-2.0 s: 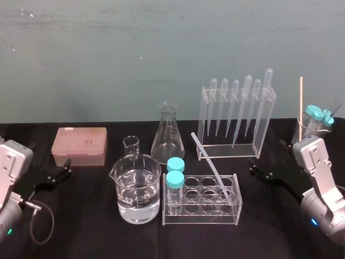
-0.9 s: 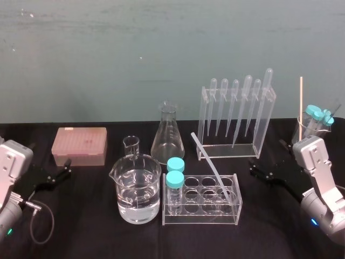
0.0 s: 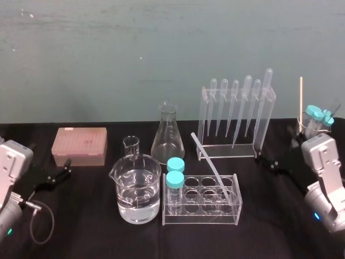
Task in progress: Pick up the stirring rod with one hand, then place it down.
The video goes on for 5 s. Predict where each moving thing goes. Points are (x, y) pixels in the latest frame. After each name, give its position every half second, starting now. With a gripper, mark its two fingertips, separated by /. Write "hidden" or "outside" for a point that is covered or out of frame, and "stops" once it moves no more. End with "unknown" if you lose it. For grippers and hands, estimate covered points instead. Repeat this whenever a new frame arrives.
translucent stirring rod: (213, 172) (213, 172) (213, 172) (213, 172) (213, 172) (212, 171) (212, 169) (215, 160) (223, 143) (230, 126) (230, 125)
robot's right gripper: (256, 142)/(287, 127) (226, 115)/(260, 92) (196, 140)/(222, 119) (189, 158)/(211, 139) (189, 158)/(211, 139) (193, 155)/(207, 142) (199, 151)/(203, 147) (204, 143)/(206, 141) (222, 95)/(224, 93) (224, 107)/(226, 105) (224, 106)/(226, 104)

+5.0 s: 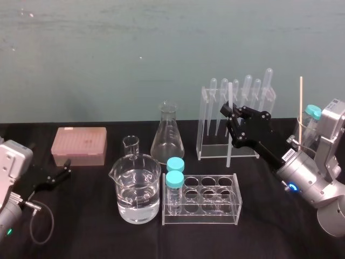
translucent stirring rod: (230, 125) (230, 124) (230, 124) (230, 124) (230, 124) (230, 124) (230, 124) (230, 124) (230, 124) (230, 127) (228, 134)
robot's right gripper: (224, 106)/(226, 104) (224, 105)/(226, 104) (224, 105)/(226, 104) (224, 105)/(226, 104) (224, 105)/(226, 104) (224, 105)/(226, 104) (224, 105)/(226, 104) (224, 105)/(226, 104) (224, 105)/(226, 104) (223, 106)/(225, 104) (221, 115)/(223, 113)

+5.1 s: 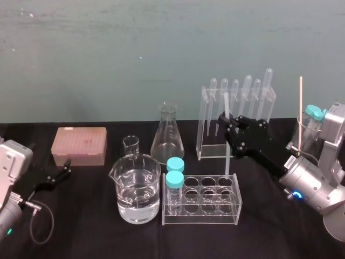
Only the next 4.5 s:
translucent stirring rod: (227, 135) (220, 149) (216, 163) (216, 164) (214, 167) (213, 169) stops
robot's right gripper: (219, 117)/(221, 116) (210, 132)/(212, 130) (205, 146)/(206, 144) (205, 146)/(207, 144) (199, 149)/(208, 139) (195, 153)/(212, 134) (215, 102)/(241, 84) (251, 126)/(279, 117) (251, 135)/(279, 125) (251, 134)/(279, 124)

